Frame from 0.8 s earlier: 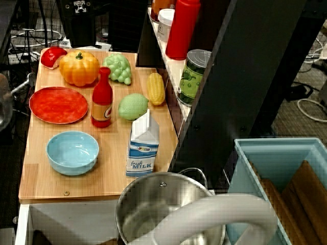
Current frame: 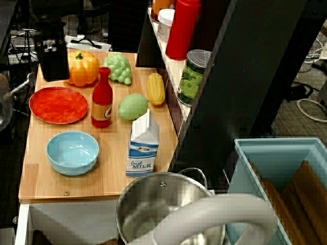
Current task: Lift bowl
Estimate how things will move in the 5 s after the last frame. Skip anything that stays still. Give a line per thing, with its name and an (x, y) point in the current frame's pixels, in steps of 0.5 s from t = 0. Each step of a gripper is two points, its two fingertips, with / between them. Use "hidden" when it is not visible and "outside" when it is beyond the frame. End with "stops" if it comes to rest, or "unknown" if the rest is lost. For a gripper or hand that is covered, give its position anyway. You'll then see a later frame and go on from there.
black robot gripper: (57, 80)/(59, 64) (44, 117)/(49, 97) (58, 130)/(61, 110) (80, 149)/(82, 125) (90, 164)/(92, 138) (87, 169)/(87, 143) (88, 178)/(85, 150) (85, 179)/(82, 151) (82, 170)/(80, 144) (83, 172)/(80, 146) (84, 176)/(81, 151)

